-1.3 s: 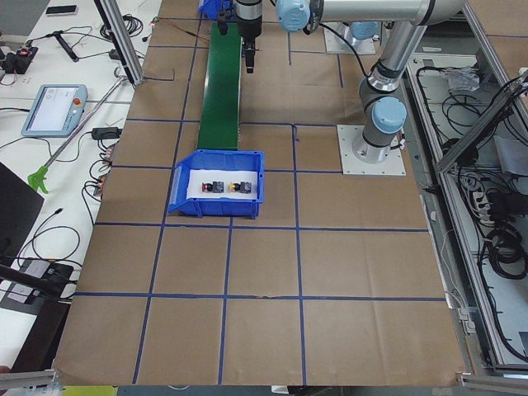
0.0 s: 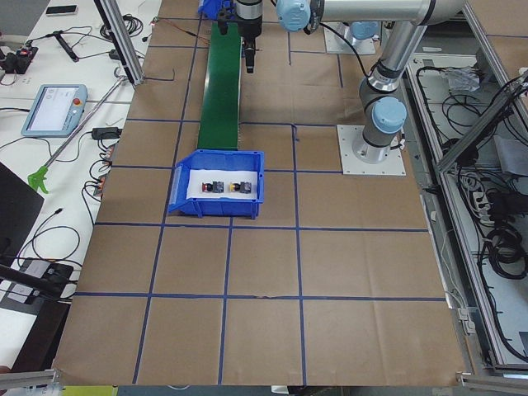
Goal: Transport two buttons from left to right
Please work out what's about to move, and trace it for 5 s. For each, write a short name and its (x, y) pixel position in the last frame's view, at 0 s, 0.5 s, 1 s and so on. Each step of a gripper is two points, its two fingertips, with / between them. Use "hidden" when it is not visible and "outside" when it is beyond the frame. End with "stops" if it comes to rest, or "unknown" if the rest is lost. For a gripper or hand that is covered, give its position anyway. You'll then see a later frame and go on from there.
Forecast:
robot's left gripper: (250, 73)/(250, 55) (247, 78)/(248, 60) (248, 116)/(247, 95) (246, 151)/(245, 128) (236, 168)/(236, 145) (235, 175)/(235, 153) (237, 184)/(236, 163) (239, 189)/(240, 168) (239, 190)/(240, 170) (239, 192)/(240, 172) (239, 196)/(240, 175)

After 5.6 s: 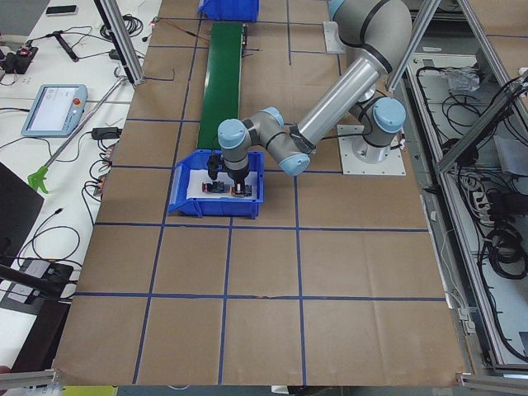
yellow push button: (241, 191) (231, 172) (221, 154) (211, 136) (212, 129) (213, 122) (216, 124) (218, 124) (219, 120) (219, 116) hidden
robot's left gripper: (241, 197)/(242, 183) (238, 191)/(238, 182) (229, 176)/(229, 166) (212, 143)/(214, 134) (212, 114)/(213, 106) (212, 123)/(213, 116) (219, 129)/(221, 122) (217, 130)/(219, 116) (210, 115)/(213, 98) (219, 96)/(222, 78) (218, 125)/(221, 105)

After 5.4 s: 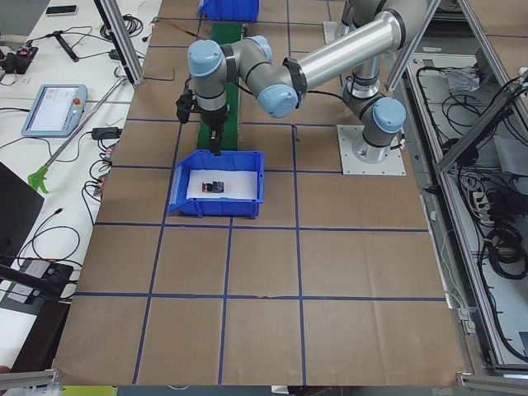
yellow push button: hidden hidden hidden (220, 98) (221, 95) (221, 91) (221, 88) (222, 84) (222, 81) (222, 78) hidden
red push button: (213, 187) (213, 187) (213, 187) (213, 187) (213, 187) (213, 187) (213, 188) (213, 189) (213, 186) (211, 178) (210, 167)
robot's left gripper: (218, 153)/(221, 131) (214, 172)/(216, 150) (207, 181)/(210, 159) (205, 190)/(208, 169) (208, 196)/(211, 176) (209, 198)/(212, 178) (210, 196)/(212, 177) (210, 192)/(211, 183) (209, 188)/(210, 181) (206, 182)/(207, 175) (205, 168)/(206, 160)

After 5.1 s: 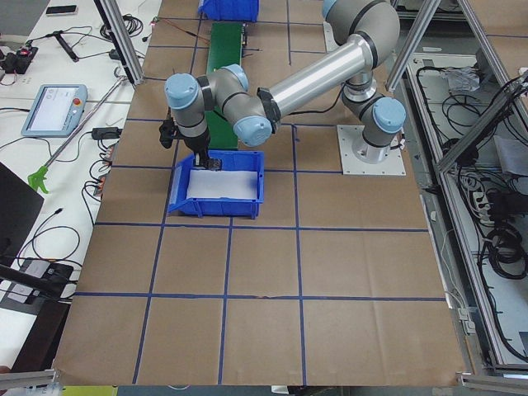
red push button: (210, 163) (205, 140) (208, 135) (212, 132) (216, 130) (216, 128) (216, 126) (216, 123) (217, 119) (218, 115) (218, 110)
robot's left gripper: (205, 163)/(206, 155) (201, 143)/(202, 135) (202, 120)/(203, 114) (210, 126)/(211, 119) (214, 134)/(214, 128) (211, 135)/(211, 124) (210, 122)/(211, 104) (229, 95)/(229, 77) (247, 71)/(245, 54) stops
robot's right gripper: outside outside outside outside outside (247, 13)/(249, 2) (230, 26)/(233, 16) (222, 29)/(225, 20) (222, 36)/(225, 27) (224, 42)/(227, 33) (225, 46)/(228, 37)

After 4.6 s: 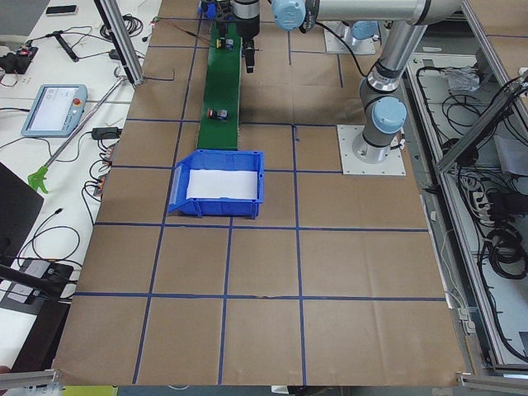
red push button: (218, 114) (218, 110) (218, 105) (218, 101) (219, 98) (219, 94) (219, 91) (220, 88) (220, 84) (220, 81) (221, 78)
robot's right gripper: (224, 44)/(227, 34) (226, 47)/(228, 38) (229, 45)/(230, 41) (220, 15)/(222, 10) outside outside outside outside (246, 2)/outside (245, 4)/outside outside

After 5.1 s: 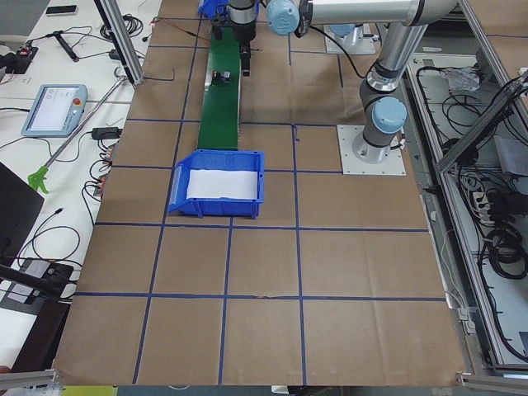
red push button: (221, 77) (221, 73) (222, 70) (222, 66) (223, 63) (223, 59) (223, 56) (223, 54) (223, 50) (222, 45) (221, 41)
robot's right gripper: outside outside outside outside (229, 6)/outside (228, 24)/(231, 15) (223, 32)/(227, 23) (217, 41)/(222, 32) (222, 49)/(227, 39) (226, 53)/(231, 44) (225, 50)/(227, 44)

